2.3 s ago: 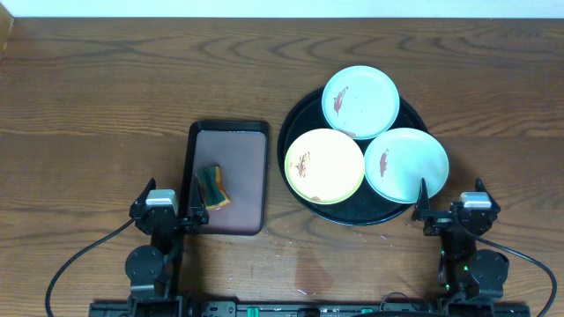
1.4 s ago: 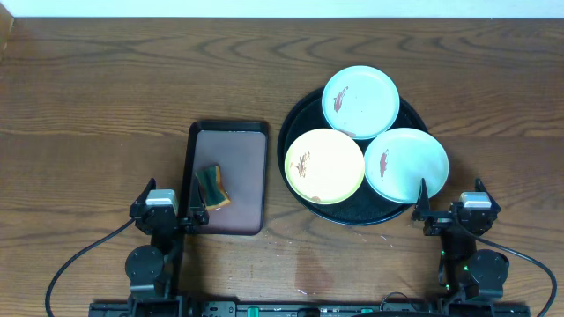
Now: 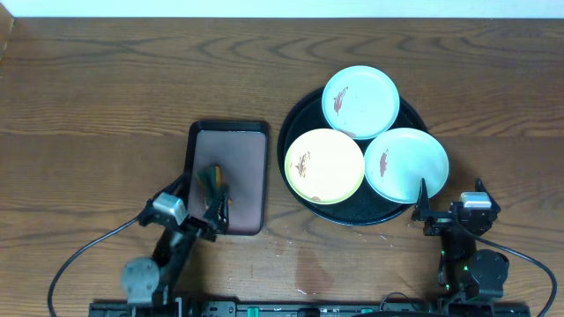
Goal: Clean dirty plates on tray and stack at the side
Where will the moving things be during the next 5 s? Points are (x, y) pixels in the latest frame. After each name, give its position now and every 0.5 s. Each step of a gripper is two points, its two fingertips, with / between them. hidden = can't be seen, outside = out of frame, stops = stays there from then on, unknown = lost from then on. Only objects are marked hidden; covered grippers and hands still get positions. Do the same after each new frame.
robot's left gripper: (190, 170)/(226, 185) (191, 166)/(229, 186) (184, 170)/(219, 165) (177, 191)/(212, 176) (189, 206)/(222, 191) (198, 205)/(225, 195) (215, 201)/(219, 200) (206, 190)/(238, 178) (213, 177)/(218, 175) (204, 166)/(227, 157) (200, 173)/(229, 163)

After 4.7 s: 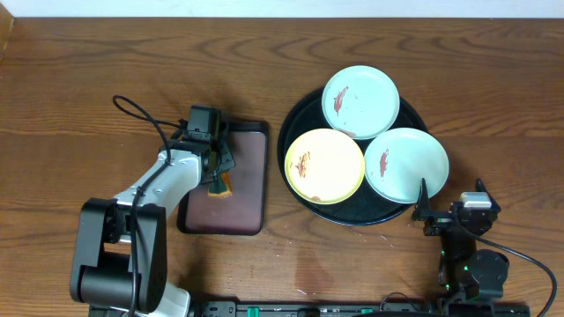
green and orange sponge: (218, 178) (217, 178) (217, 177) (218, 177) (220, 178) (217, 182) (215, 190) stops
robot's left gripper: (212, 162)/(217, 160) (197, 185)/(229, 174) (216, 183)/(218, 182) (208, 172)/(236, 162) (222, 160)/(224, 159) (205, 177)/(235, 167) (216, 189)/(218, 189) (201, 200)/(233, 189) (209, 204)/(223, 199) (205, 195)/(231, 186) (209, 190)/(227, 183)

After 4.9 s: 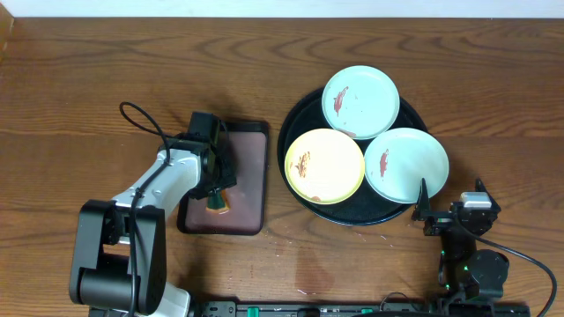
green and orange sponge: (216, 194) (219, 193) (218, 186) (214, 159) (210, 131) (210, 123) (210, 121) (209, 121) (208, 121) (209, 127) (214, 140)
robot's left gripper: (210, 187)/(227, 181) (216, 186)/(221, 185) (211, 195)/(223, 191) (213, 172)/(215, 172) (202, 125)/(204, 124) (214, 118)/(216, 118) (218, 141)/(220, 140) (224, 111)/(226, 111) (218, 153)/(220, 153) (214, 138)/(216, 139) (214, 135)/(216, 136)

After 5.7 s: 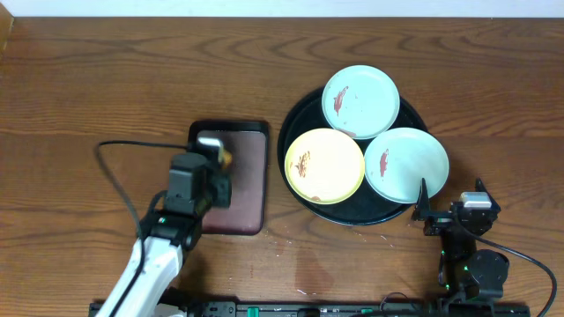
green and orange sponge: (220, 158) (178, 125) (211, 132) (209, 128) (238, 139) (276, 130) hidden hidden hidden (325, 158) (325, 158)
robot's left gripper: (216, 169)/(218, 169) (180, 123)/(183, 123) (214, 179)/(216, 180) (205, 129)/(207, 130) (220, 114)/(222, 115) (273, 130)/(278, 130) (324, 149)/(326, 149) (321, 158)/(344, 155) (294, 141)/(328, 138) (271, 167)/(307, 169) (269, 168)/(307, 170)
robot's right gripper: (423, 180)/(474, 180) (423, 180)/(474, 180) (423, 180)/(474, 180) (423, 180)/(474, 180) (423, 180)/(474, 180) (423, 180)/(474, 180) (423, 180)/(474, 180) (423, 180)/(474, 180) (423, 180)/(474, 180) (422, 185)/(476, 165) (418, 134)/(472, 117)

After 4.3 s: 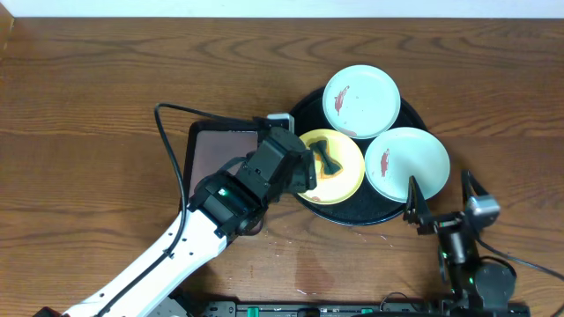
robot's left gripper: (277, 157)/(312, 158) (269, 168)/(307, 170) (269, 168)/(306, 171) (268, 170)/(305, 172) (268, 170)/(305, 172) (268, 170)/(305, 172) (268, 170)/(305, 172) (273, 167)/(307, 166) (288, 160)/(319, 158) (309, 153)/(337, 146) (308, 155)/(331, 148)
robot's right gripper: (412, 177)/(460, 168) (431, 162)/(492, 144) (381, 111)/(415, 92) (343, 136)/(356, 130) (345, 154)/(359, 148) (348, 153)/(361, 147) (348, 156)/(358, 152) (356, 152)/(356, 152) stops

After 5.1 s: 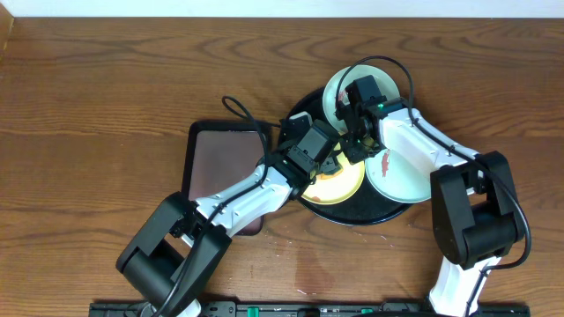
green and orange sponge: (325, 158) (325, 158) (325, 160) (322, 161) (315, 164) (313, 150) (315, 154) (310, 160) hidden hidden hidden
robot's left gripper: (307, 154)/(329, 147) (308, 157)/(327, 149) (316, 159)/(332, 153) (318, 159)/(327, 155) (310, 166)/(312, 166) (297, 149)/(298, 148) (310, 154)/(311, 153) (294, 162)/(295, 162) (297, 151)/(299, 151) (302, 172)/(304, 172) (276, 162)/(277, 161)

